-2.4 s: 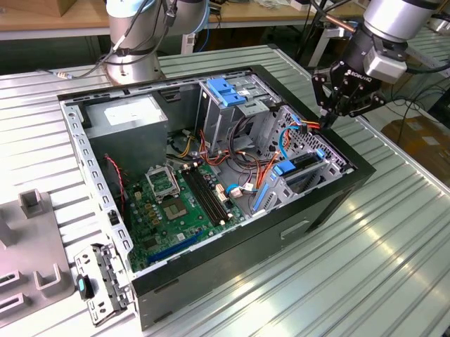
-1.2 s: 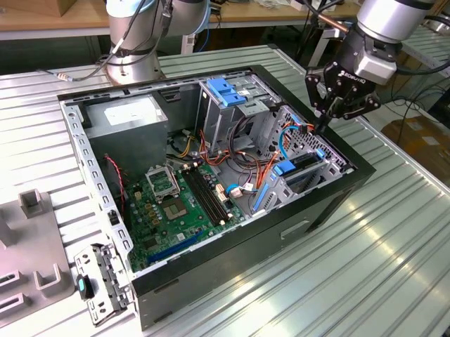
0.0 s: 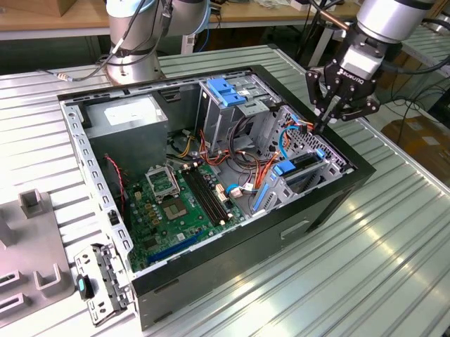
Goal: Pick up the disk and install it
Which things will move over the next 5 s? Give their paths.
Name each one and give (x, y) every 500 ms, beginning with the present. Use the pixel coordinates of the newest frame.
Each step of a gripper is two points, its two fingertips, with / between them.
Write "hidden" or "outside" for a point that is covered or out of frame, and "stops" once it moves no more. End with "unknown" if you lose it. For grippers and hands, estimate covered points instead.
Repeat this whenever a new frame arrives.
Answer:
black SATA power connector with colored wires: (316, 131) (315, 131) (314, 131) (314, 131) (314, 131) (314, 131) (314, 131) (313, 132) (310, 133) (307, 135) (307, 136)
gripper: (318, 124)/(321, 126) (317, 125)/(320, 127) (316, 126)/(319, 128) (316, 126)/(319, 128) (316, 126)/(319, 128) (316, 126)/(319, 128) (316, 126)/(319, 128) (315, 126)/(318, 129) (314, 128)/(317, 130) (309, 130)/(312, 132) (309, 131)/(312, 133)

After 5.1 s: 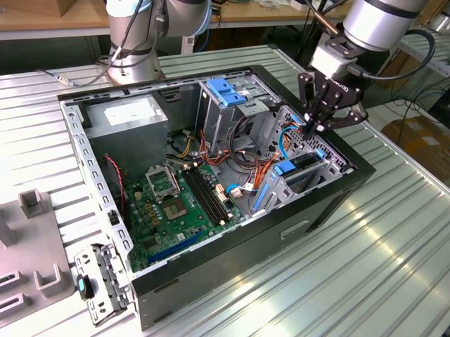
black SATA power connector with colored wires: (307, 136) (308, 138) (311, 142) (311, 142) (311, 142) (310, 143) (309, 145) stops
gripper: (309, 131)/(312, 133) (311, 133)/(314, 136) (315, 137)/(317, 139) (315, 137)/(317, 139) (315, 137)/(317, 139) (313, 138)/(316, 140) (313, 139)/(316, 142) stops

